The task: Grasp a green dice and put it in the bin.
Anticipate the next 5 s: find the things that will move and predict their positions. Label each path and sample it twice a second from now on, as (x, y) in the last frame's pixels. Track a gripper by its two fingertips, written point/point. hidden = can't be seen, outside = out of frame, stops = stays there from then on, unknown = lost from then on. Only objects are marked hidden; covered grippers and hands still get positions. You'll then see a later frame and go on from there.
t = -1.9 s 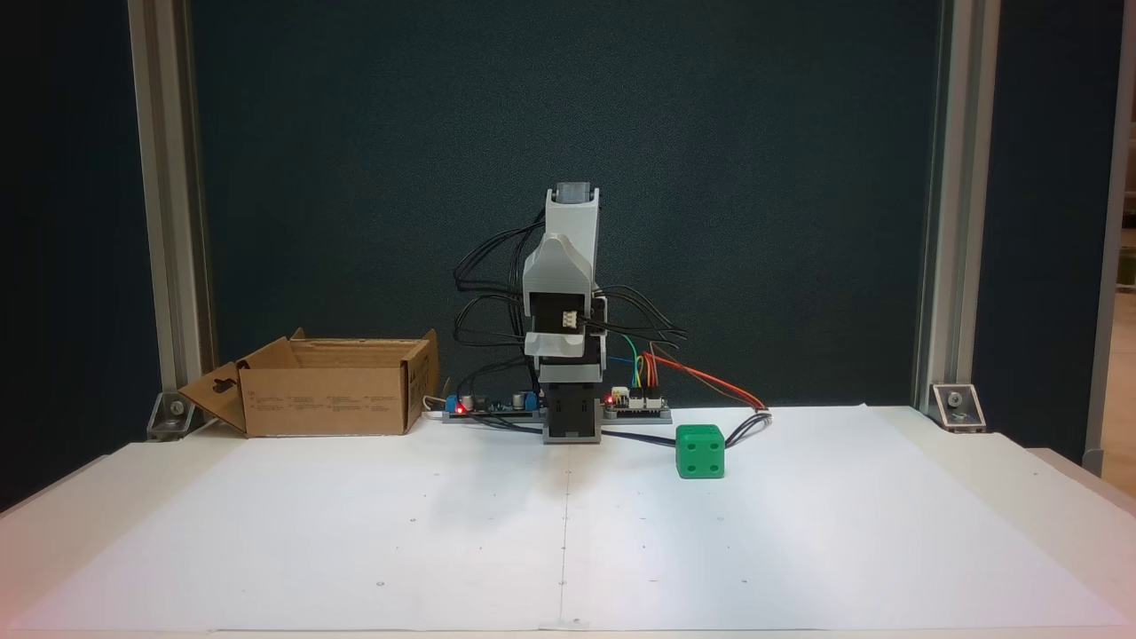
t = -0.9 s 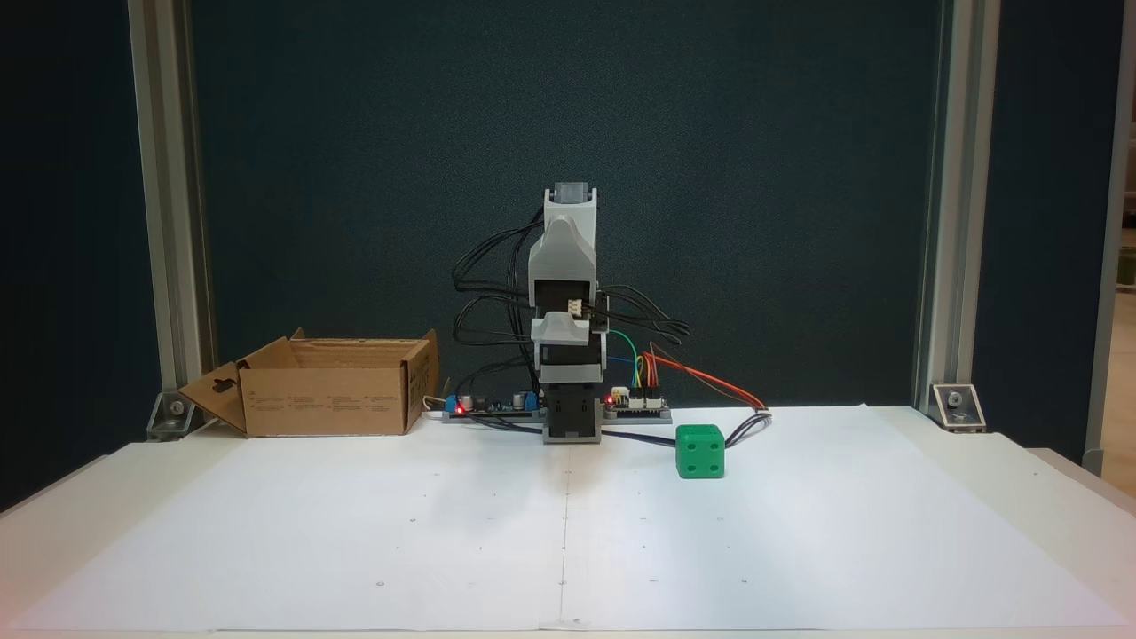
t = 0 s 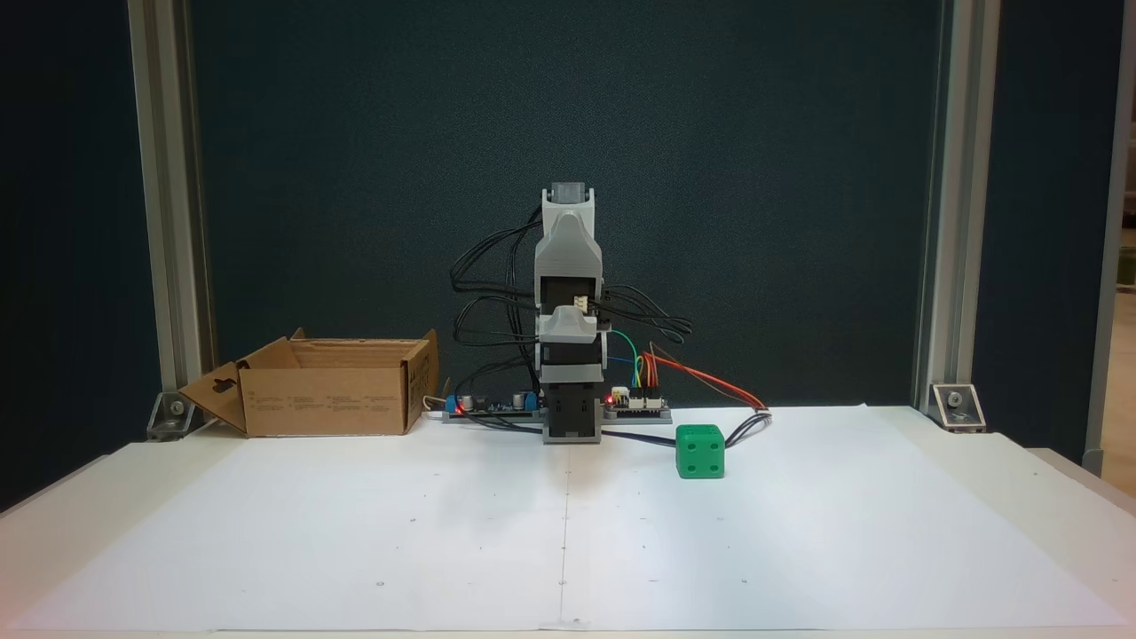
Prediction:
gripper: (579, 221)/(579, 293) (581, 257)/(580, 337) (581, 191)/(604, 266) (634, 343)/(645, 349) (638, 346)/(651, 345) (697, 362)/(692, 355) (723, 393)/(713, 384) (728, 401)/(716, 391) (725, 412)/(714, 400) (730, 443)/(718, 427) (726, 467)/(715, 447)

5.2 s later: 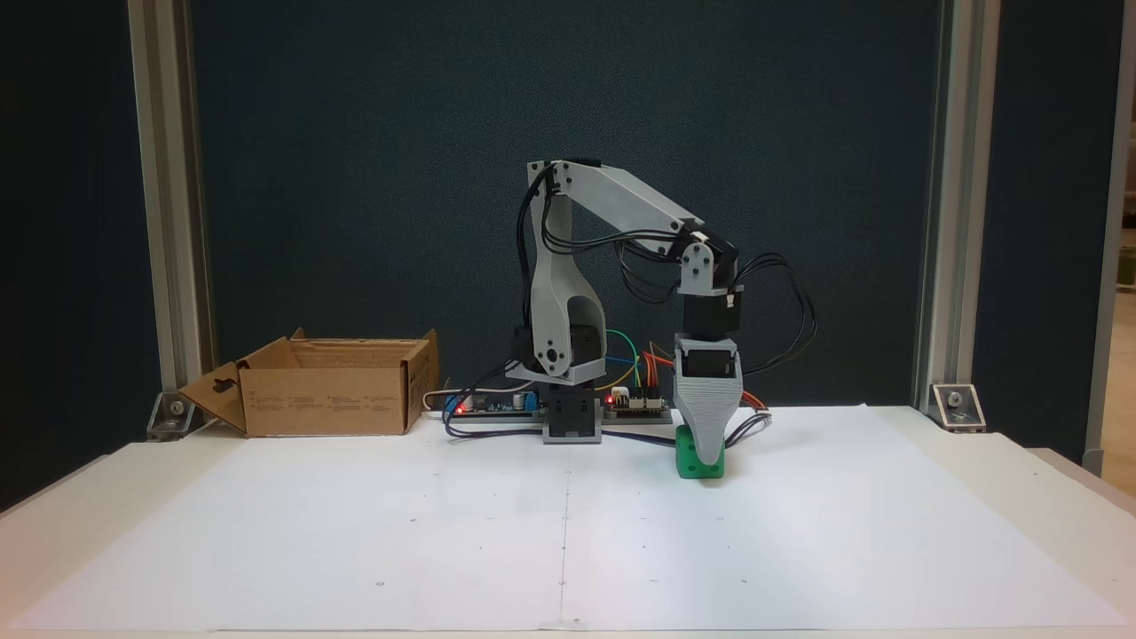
green dice: (699, 451) (699, 451) (698, 449) (680, 425) (625, 347) (453, 317) (354, 316) hidden hidden hidden hidden
gripper: (727, 476)/(716, 456) (713, 488)/(704, 465) (704, 487)/(699, 473) (721, 429)/(718, 421) (661, 360)/(671, 355) (394, 332)/(428, 345) (290, 290)/(316, 304) (314, 340)/(348, 350) (210, 209)/(258, 258) (434, 250)/(466, 307) (572, 303)/(576, 368)

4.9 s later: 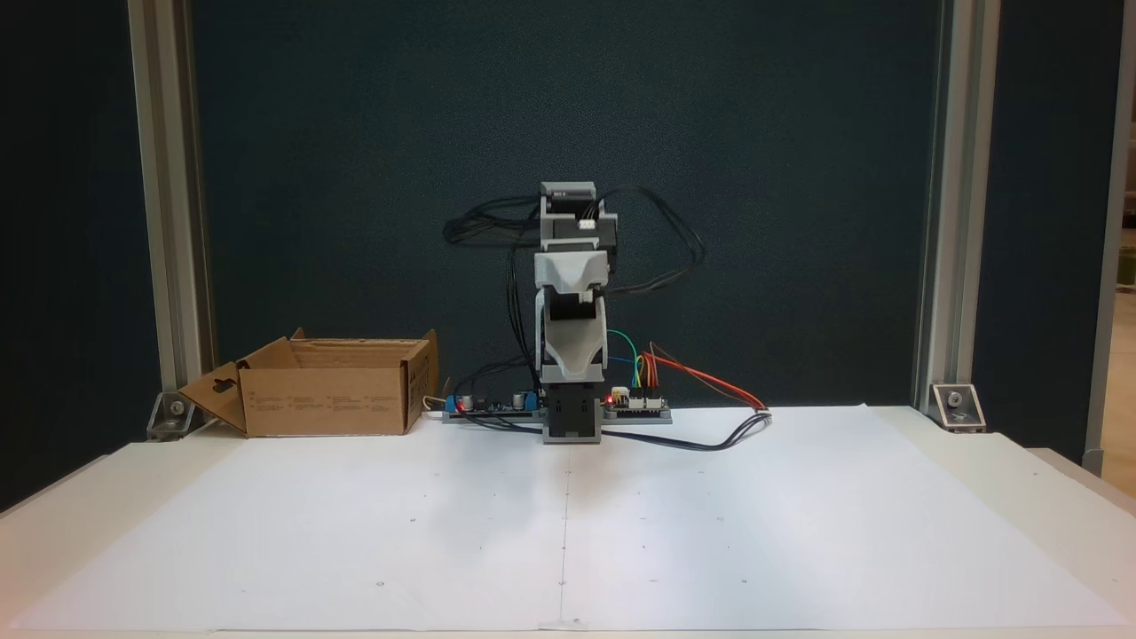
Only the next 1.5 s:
gripper: (586, 280)/(587, 346) (541, 360)/(550, 423) (544, 264)/(548, 341) (551, 230)/(553, 303)

